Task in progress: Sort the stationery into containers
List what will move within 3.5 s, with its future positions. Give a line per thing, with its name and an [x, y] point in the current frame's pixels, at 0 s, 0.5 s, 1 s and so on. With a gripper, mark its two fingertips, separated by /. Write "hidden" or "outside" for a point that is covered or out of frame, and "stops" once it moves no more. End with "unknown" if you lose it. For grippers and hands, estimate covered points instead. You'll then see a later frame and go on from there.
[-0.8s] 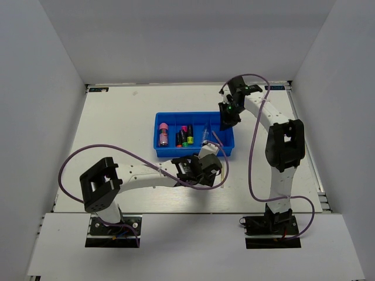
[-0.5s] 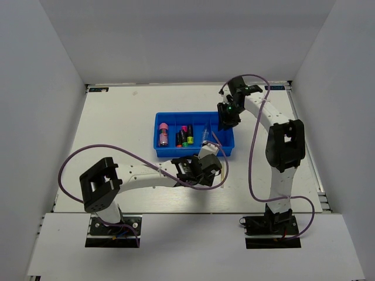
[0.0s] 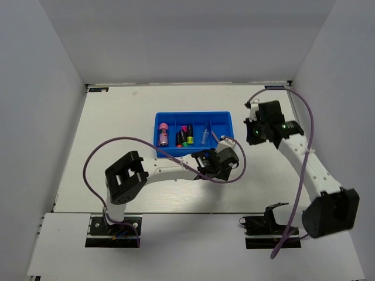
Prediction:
pale yellow pen: hidden [223, 174] [222, 166] [220, 147] [221, 132] [221, 131] [224, 134] [224, 134]
robot's left gripper: [215, 168]/[226, 172] [216, 171]/[225, 174] [215, 173]/[216, 173] [215, 173]/[215, 173] [214, 119]/[214, 119] [223, 126]/[223, 126] [222, 125]/[222, 125] [183, 141]/[202, 146]
robot's right gripper: [247, 140]/[247, 140] [256, 152]/[256, 152] [258, 151]/[258, 151] [254, 152]/[261, 151] [252, 152]/[264, 151] [250, 153]/[265, 152] stops

